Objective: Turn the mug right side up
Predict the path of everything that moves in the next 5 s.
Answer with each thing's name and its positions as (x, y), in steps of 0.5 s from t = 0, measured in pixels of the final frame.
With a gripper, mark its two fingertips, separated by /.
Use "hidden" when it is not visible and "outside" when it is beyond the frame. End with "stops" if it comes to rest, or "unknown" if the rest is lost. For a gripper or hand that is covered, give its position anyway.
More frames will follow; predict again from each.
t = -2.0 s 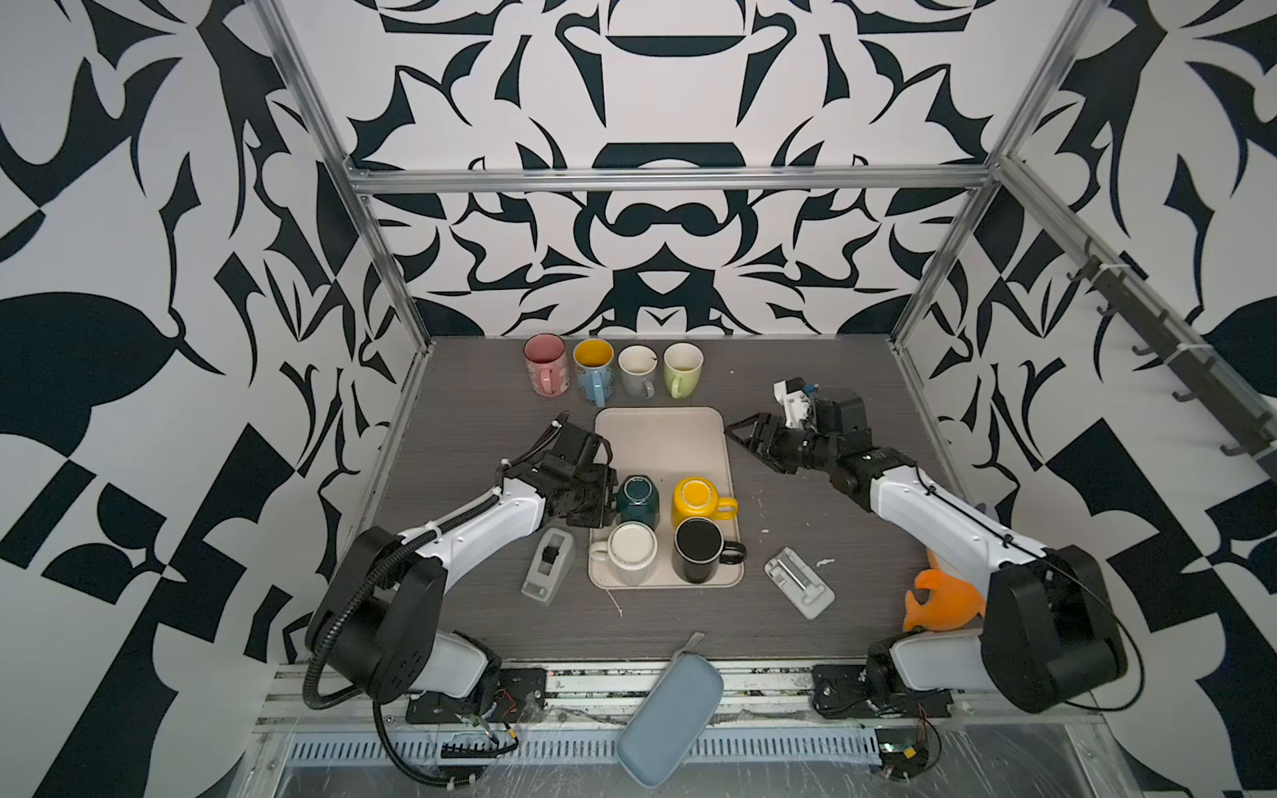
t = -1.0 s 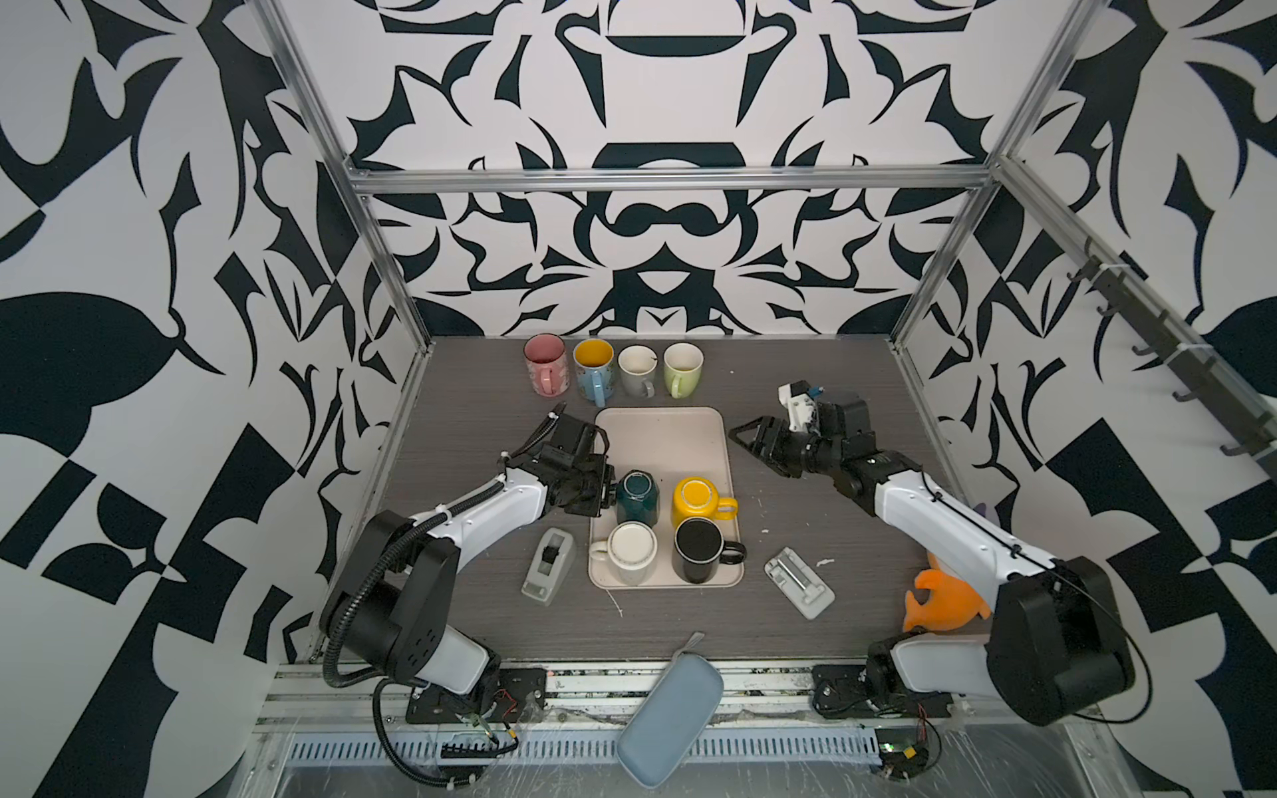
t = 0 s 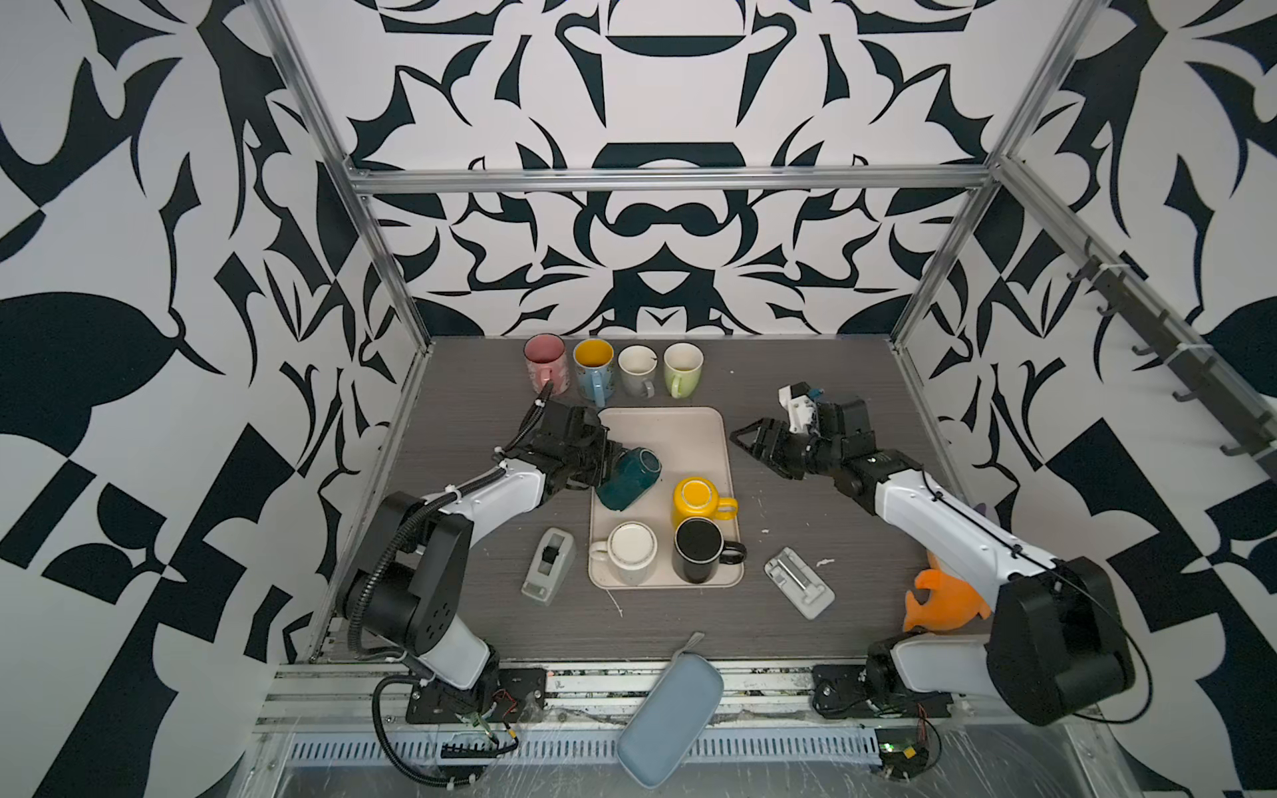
dark teal mug: (629, 477) (623, 440) (634, 420) (630, 407) (647, 397) (654, 400) (659, 402) (664, 402) (684, 395) (723, 380) (745, 375)
robot's left gripper: (620, 447)/(620, 443) (624, 405)/(626, 402) (648, 410)/(651, 410) (664, 419)/(668, 422) (679, 423)/(682, 426) (680, 430)/(681, 434) (683, 432)/(684, 436) (686, 432)/(687, 436) (684, 417)/(694, 444) (648, 394)/(678, 429) (592, 379)/(641, 396)
robot's right gripper: (731, 441)/(748, 453) (732, 443)/(748, 455) (731, 427)/(745, 436) (727, 398)/(741, 402) (720, 387)/(734, 383) (691, 421)/(707, 412) (688, 431)/(700, 424) (689, 431)/(691, 430) (698, 432)/(701, 431) (736, 408)/(740, 407) (748, 404)/(751, 403)

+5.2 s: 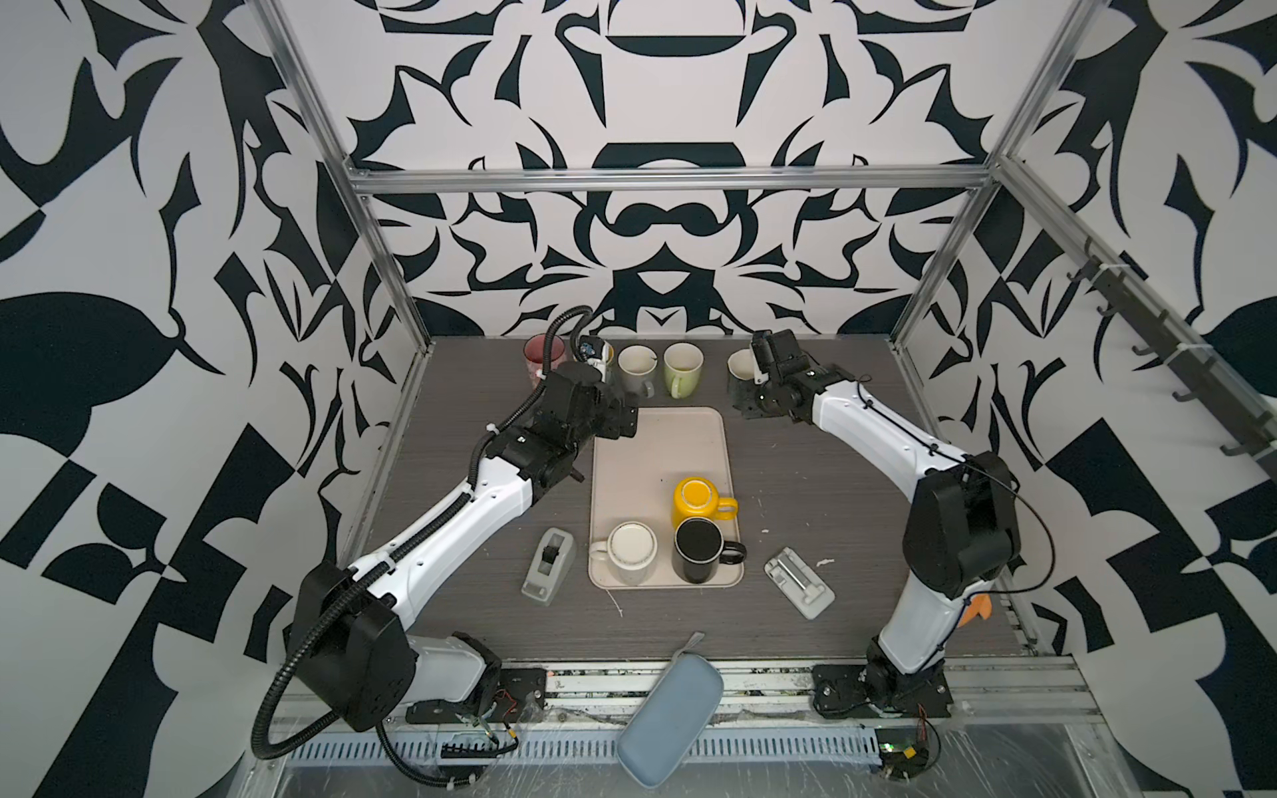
robot's left gripper: (582, 386)/(635, 395) (580, 396)/(630, 392) (583, 398)/(631, 391) (583, 398)/(631, 391) (584, 398)/(631, 391) (582, 404)/(629, 396) (582, 408)/(629, 399) stops
robot's right gripper: (750, 402)/(754, 402) (735, 386)/(738, 386) (728, 388)/(731, 388) (726, 387)/(732, 387) (719, 380)/(739, 381) (740, 364)/(765, 368) (744, 451)/(765, 464) (737, 496)/(752, 519) (739, 494)/(745, 520) (732, 486)/(735, 512) (725, 485)/(727, 507)

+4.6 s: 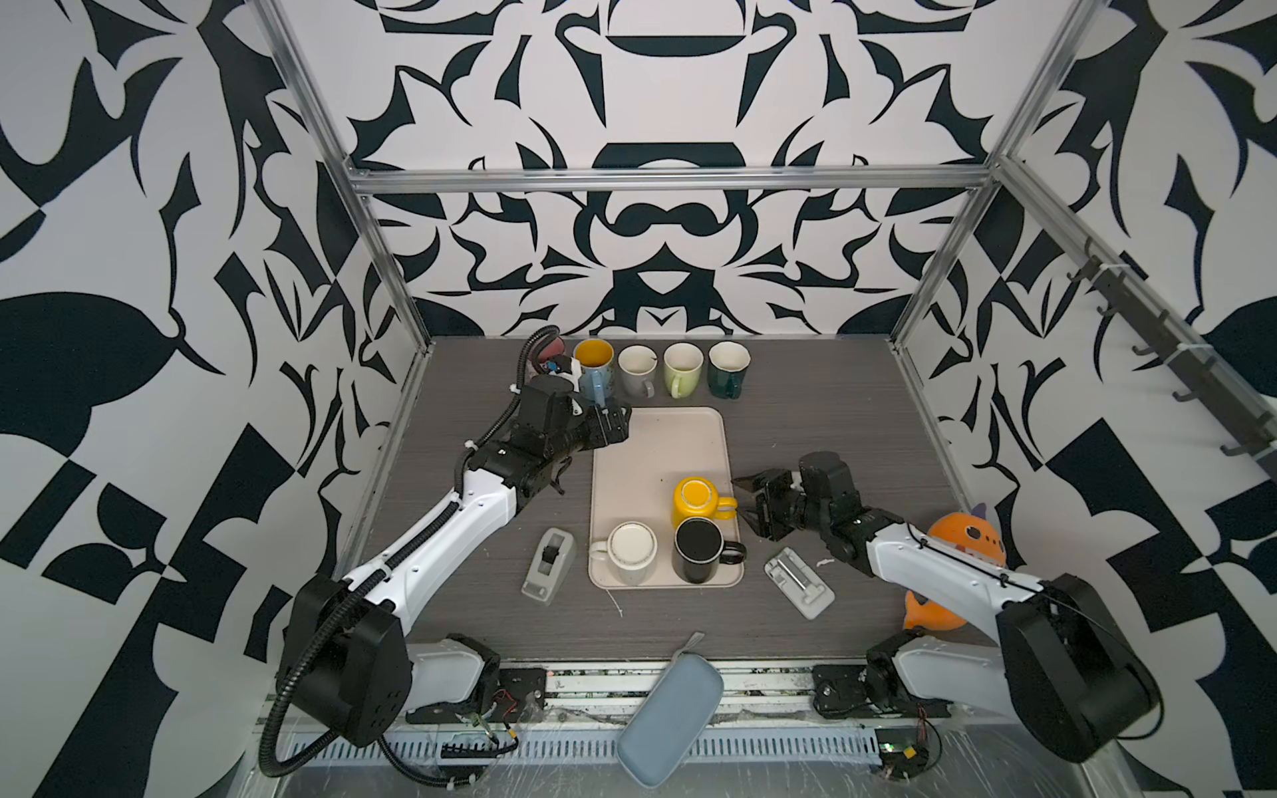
yellow mug: (696, 505) (690, 505) (686, 503) (686, 501) (680, 497) (686, 459) (699, 431) (694, 413) stops
robot's left gripper: (581, 415)/(628, 406) (581, 415)/(627, 406) (580, 416)/(627, 406) (575, 414)/(623, 406) (574, 416)/(622, 408) (571, 413)/(620, 407) (573, 397)/(622, 391) (572, 397)/(622, 390) (553, 404)/(606, 397) (454, 442)/(508, 428) (450, 463)/(502, 452)
robot's right gripper: (731, 485)/(734, 511) (724, 484)/(726, 504) (715, 477)/(717, 494) (706, 478)/(707, 490) (701, 477)/(701, 480) (688, 437)/(688, 438) (687, 422)/(687, 422) (695, 448)/(695, 448) (740, 440)/(752, 446) (816, 453)/(871, 457) (812, 457)/(865, 457)

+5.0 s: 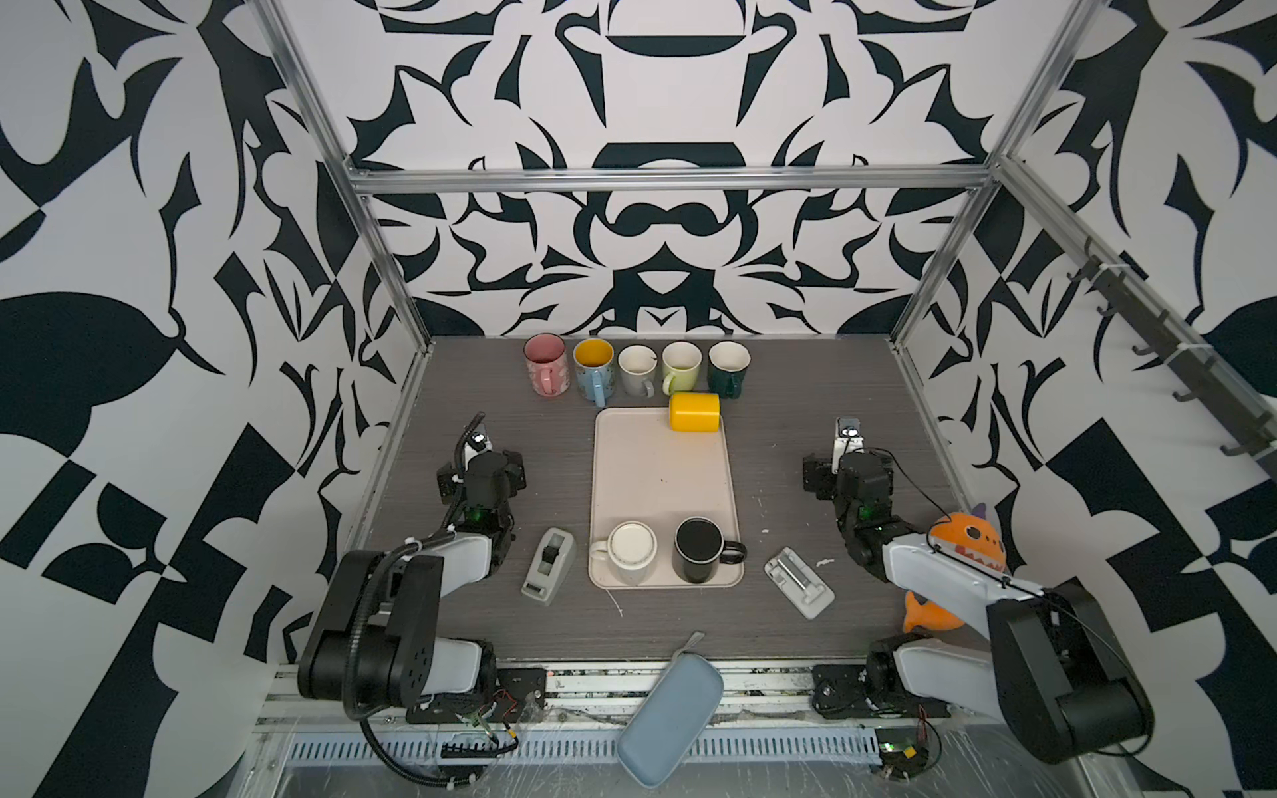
yellow mug: (694, 413) (694, 413) (694, 413) (694, 413) (693, 413) (690, 412) (704, 412) (744, 411) (788, 407) stops
robot's left gripper: (450, 463)/(502, 452) (448, 444)/(504, 433) (474, 422)/(528, 414) (484, 429)/(536, 421) (486, 429)/(538, 421) (485, 430)/(537, 423) (485, 430)/(537, 423) (493, 437)/(544, 430) stops
robot's right gripper: (812, 457)/(865, 457) (786, 433)/(832, 432) (715, 409)/(736, 412) (704, 414)/(721, 420) (695, 413)/(710, 419) (684, 417)/(685, 417) (684, 413)/(685, 413) (748, 425)/(749, 425) (770, 406)/(771, 406) (772, 398)/(773, 399) (756, 387)/(771, 390)

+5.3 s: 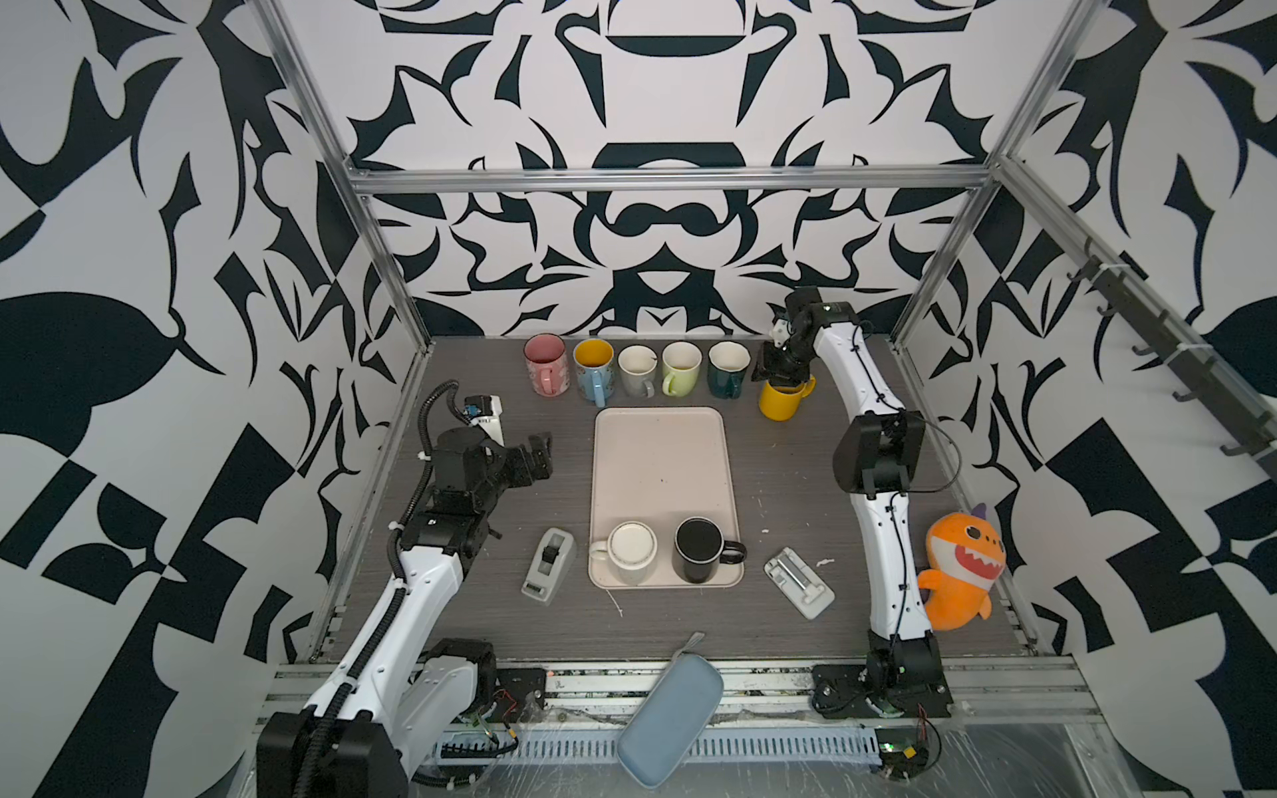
black mug: (700, 551) (700, 551) (700, 551) (700, 551) (700, 551) (700, 551) (700, 551) (702, 550) (705, 545) (705, 538) (707, 512)
robot's right gripper: (749, 380)/(766, 384) (739, 367)/(756, 372) (746, 334)/(765, 338) (716, 397)/(731, 396) (734, 547)/(750, 553) (724, 543)/(738, 565) (732, 540)/(741, 570) (729, 530)/(735, 559) (725, 520)/(730, 543) (719, 510)/(720, 514) (715, 464)/(716, 467)

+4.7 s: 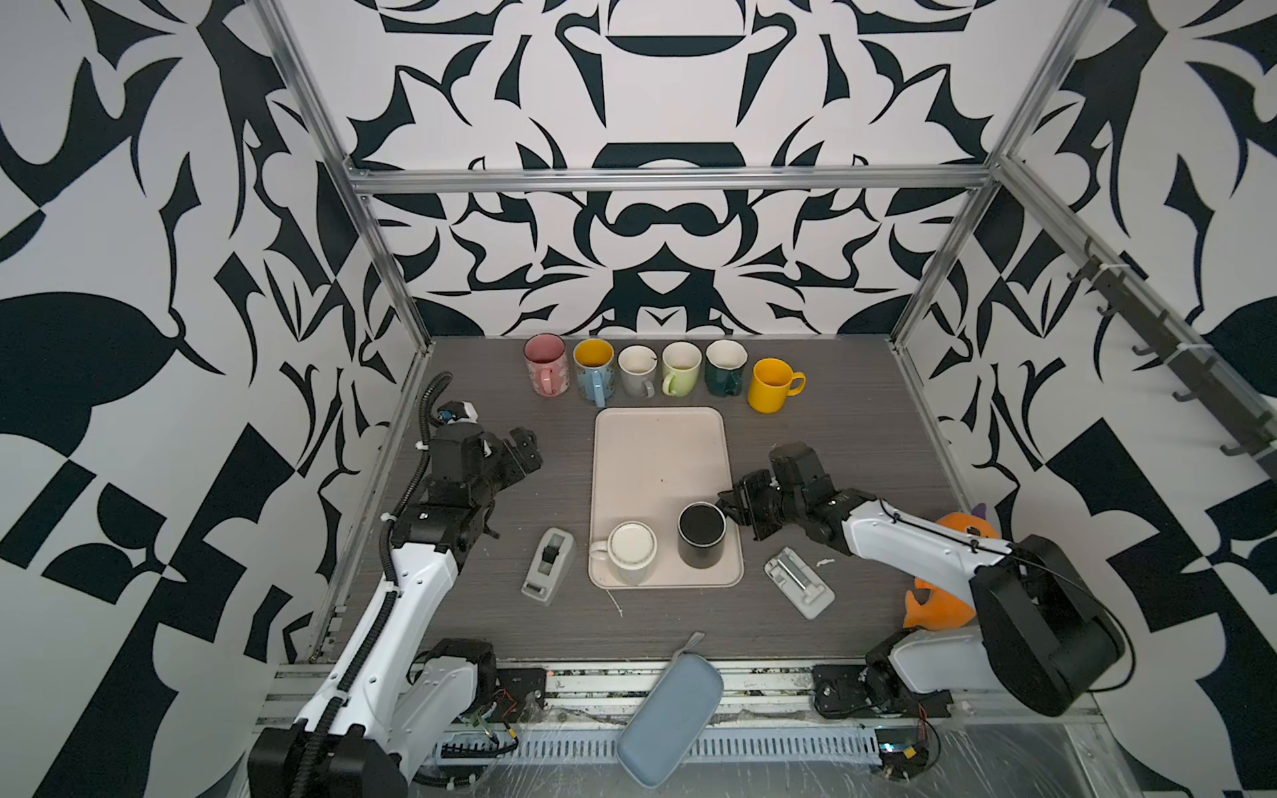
black mug: (702, 533) (710, 499) (708, 477) (689, 469) (682, 448) (684, 420) (681, 404) (675, 403) (669, 404) (664, 405) (654, 401)
robot's left gripper: (484, 458)/(531, 434) (484, 452)/(531, 429) (487, 438)/(534, 415) (516, 411)/(554, 397) (565, 380)/(593, 376) (619, 388)/(641, 396) (634, 421)/(658, 430) (637, 429)/(656, 434) (643, 428)/(654, 430) (647, 430)/(653, 431) (641, 420)/(648, 421)
robot's right gripper: (717, 503)/(718, 507) (712, 456)/(713, 458) (690, 453)/(691, 454) (665, 468)/(666, 467) (658, 472)/(658, 472) (658, 454)/(659, 453) (650, 445)/(650, 445) (645, 444)/(645, 444) (641, 449)/(641, 449) (642, 450)/(642, 450) (648, 449)/(651, 443)

